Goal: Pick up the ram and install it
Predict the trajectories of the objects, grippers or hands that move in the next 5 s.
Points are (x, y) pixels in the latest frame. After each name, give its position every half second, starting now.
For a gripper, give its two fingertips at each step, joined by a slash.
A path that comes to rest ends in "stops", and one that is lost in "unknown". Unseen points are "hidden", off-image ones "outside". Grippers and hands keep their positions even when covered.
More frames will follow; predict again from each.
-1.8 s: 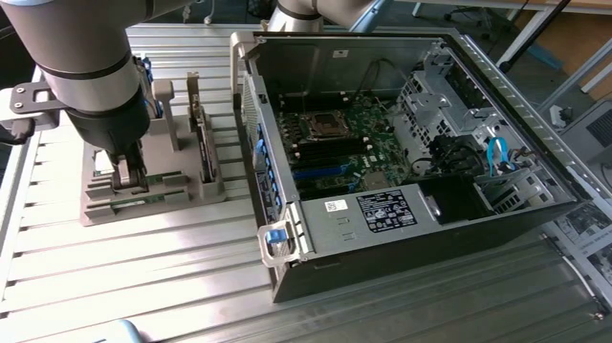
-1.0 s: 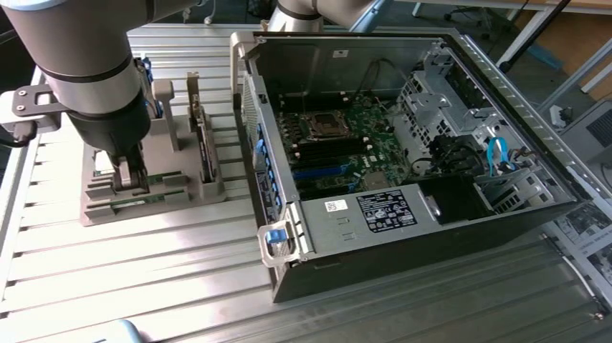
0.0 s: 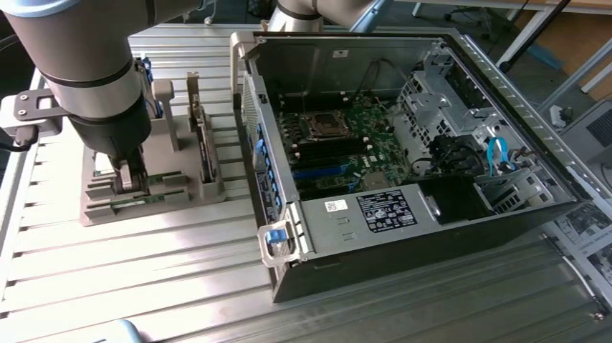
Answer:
gripper: (137, 180)/(139, 195) (137, 182)/(139, 197) (138, 185)/(139, 200) (138, 187)/(140, 202) stops

